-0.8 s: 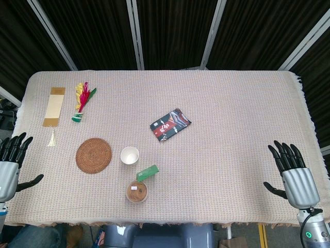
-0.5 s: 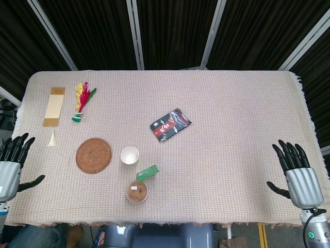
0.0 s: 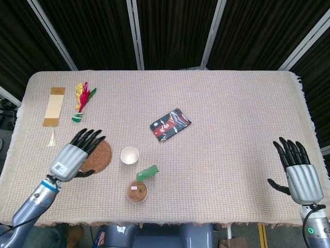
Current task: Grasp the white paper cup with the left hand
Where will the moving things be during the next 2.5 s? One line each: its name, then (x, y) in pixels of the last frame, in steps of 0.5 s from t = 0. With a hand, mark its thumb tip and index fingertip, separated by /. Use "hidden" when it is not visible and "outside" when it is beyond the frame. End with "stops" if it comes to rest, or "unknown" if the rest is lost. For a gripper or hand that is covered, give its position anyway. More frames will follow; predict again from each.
white paper cup: (130, 156) (130, 156) (130, 156) (124, 151) (98, 147) (89, 151)
left robot hand: (94, 171)/(105, 137) (116, 167)/(129, 142) (127, 166)/(138, 148) (123, 161)/(131, 144) (98, 156)/(103, 137) (90, 160)/(93, 142)
right robot hand: (268, 180)/(273, 142) (275, 177)/(283, 138) (279, 175)/(289, 136) (280, 175)/(290, 137) (277, 177)/(285, 138) (275, 177)/(284, 138)

